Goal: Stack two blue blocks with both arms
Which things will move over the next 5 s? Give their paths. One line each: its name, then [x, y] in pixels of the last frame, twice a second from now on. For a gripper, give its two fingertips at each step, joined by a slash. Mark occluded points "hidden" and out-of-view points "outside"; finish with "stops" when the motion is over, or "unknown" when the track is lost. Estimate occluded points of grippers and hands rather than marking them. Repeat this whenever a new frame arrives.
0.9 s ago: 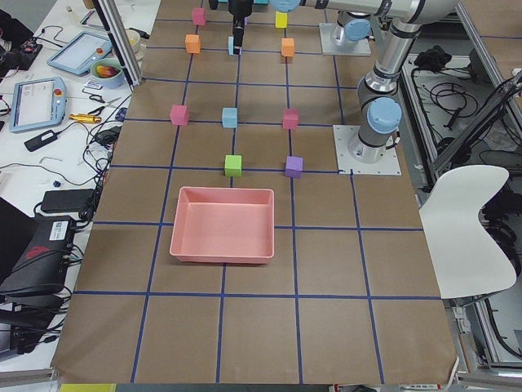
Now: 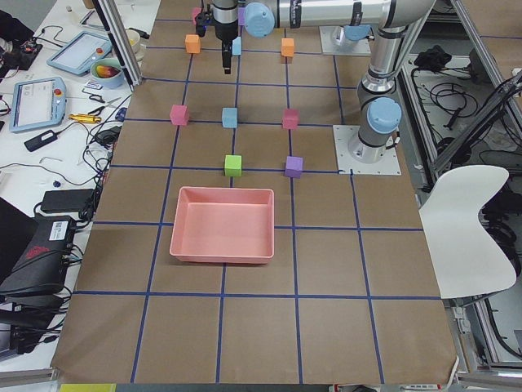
light blue block: [230, 118] [230, 118] [230, 118] [230, 118] [228, 116] [226, 115] [224, 115] [223, 115] [222, 116] [217, 115] [212, 110]
light blue block: [235, 46] [235, 46] [235, 46] [235, 46] [233, 44] [232, 43] [225, 46] [213, 56] [201, 66] hidden hidden
right gripper: [228, 74]/[228, 67] [226, 99]/[226, 92] [226, 114]/[226, 107] [228, 121]/[228, 114] [227, 120]/[227, 114] [225, 118]/[225, 112] [224, 117]/[224, 111] [222, 118]/[222, 112] [221, 118]/[221, 112] [216, 117]/[216, 111] [211, 112]/[211, 106]
left gripper: outside [232, 24]/[232, 19] [232, 31]/[232, 25] [232, 43]/[232, 37] [230, 44]/[230, 39] [229, 43]/[229, 38] [223, 47]/[223, 42] [211, 57]/[211, 52] [200, 67]/[200, 62] [197, 74]/[197, 68] [197, 76]/[197, 71]

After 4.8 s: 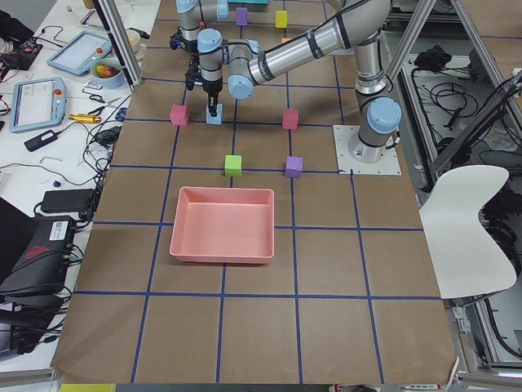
light blue block: [214, 114] [210, 106] [206, 97] [202, 89] [200, 78] [197, 67] stops
right gripper: [213, 116]/[213, 110] [209, 108]/[209, 102] [206, 100]/[206, 94] [202, 91]/[202, 85] [200, 80]/[200, 74] [197, 70]/[197, 64] [194, 66]/[194, 60] [196, 67]/[196, 61] stops
left gripper: [197, 76]/[197, 70] [197, 77]/[197, 71] [197, 78]/[197, 71] [196, 78]/[196, 70] [195, 64]/[195, 58] [194, 52]/[194, 45] [194, 44]/[194, 38] stops

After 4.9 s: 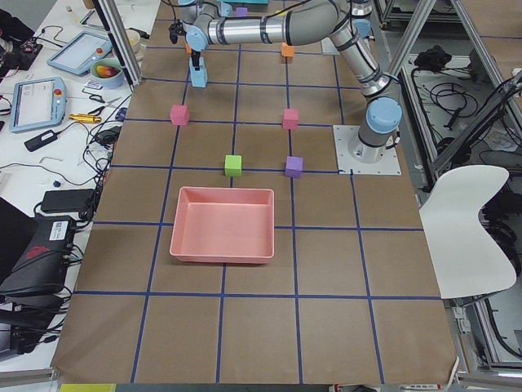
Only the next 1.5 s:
right gripper: [197, 70]/[197, 63] [206, 65]/[206, 58] [215, 59]/[215, 52] [223, 54]/[223, 47]
left gripper: [194, 41]/[194, 34] [203, 42]/[203, 36] [211, 44]/[211, 37] [219, 45]/[219, 38]

